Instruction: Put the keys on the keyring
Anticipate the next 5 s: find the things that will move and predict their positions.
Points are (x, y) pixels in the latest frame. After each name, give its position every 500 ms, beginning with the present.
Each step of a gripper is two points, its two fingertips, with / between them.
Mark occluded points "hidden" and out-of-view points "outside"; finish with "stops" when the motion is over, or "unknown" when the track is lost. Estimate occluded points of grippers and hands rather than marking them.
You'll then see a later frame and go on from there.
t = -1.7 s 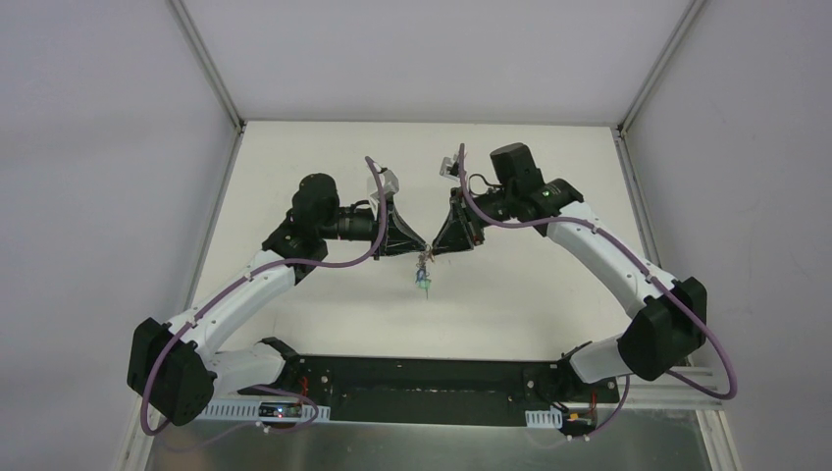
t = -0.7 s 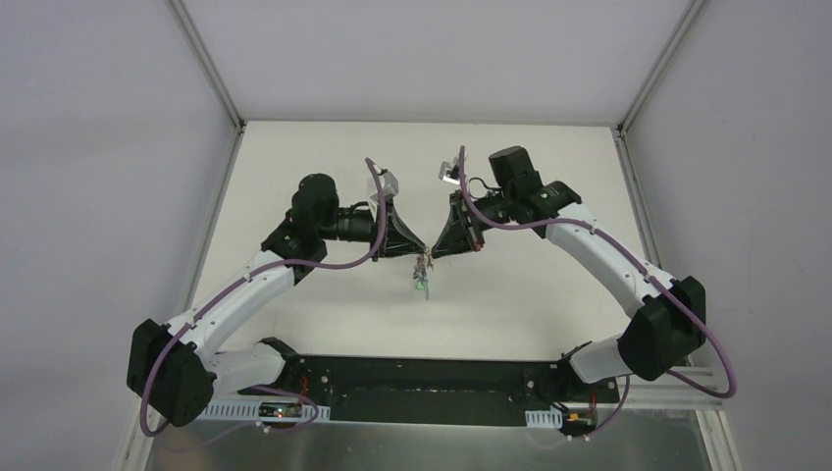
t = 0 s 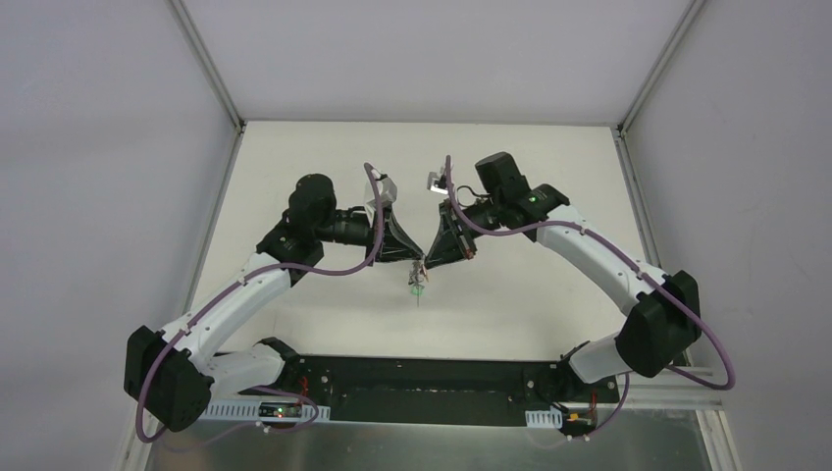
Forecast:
robot's right gripper: (425, 265)/(425, 265) (425, 266)/(425, 262) (437, 256)/(436, 249) (434, 251)/(433, 244) (429, 249)/(429, 247) (429, 249)/(429, 247) (429, 249)/(429, 247) (430, 247)/(430, 247) (432, 251)/(432, 251) stops

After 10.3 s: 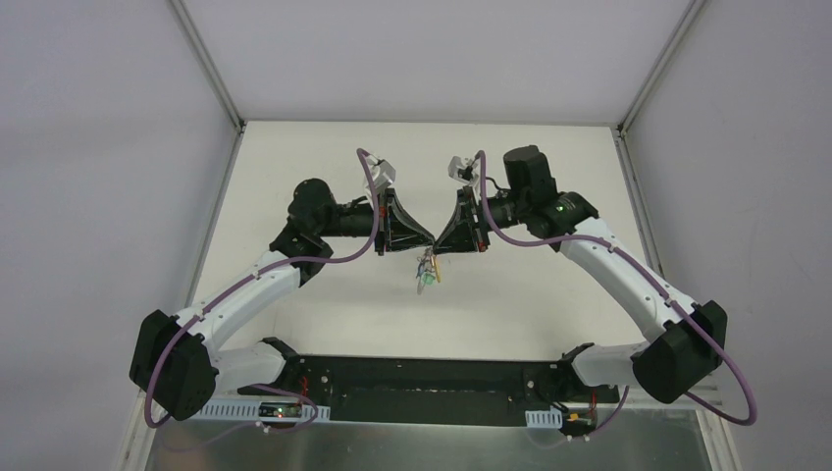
robot's left gripper: (435, 237)/(435, 238) (432, 240)/(432, 242) (420, 242)/(422, 262) (422, 239)/(425, 262) (425, 240)/(427, 252) (428, 245)/(429, 254) (429, 249)/(429, 251) (429, 251)/(429, 252) (425, 255)/(425, 256) (424, 252)/(425, 253) (428, 245)/(428, 246)

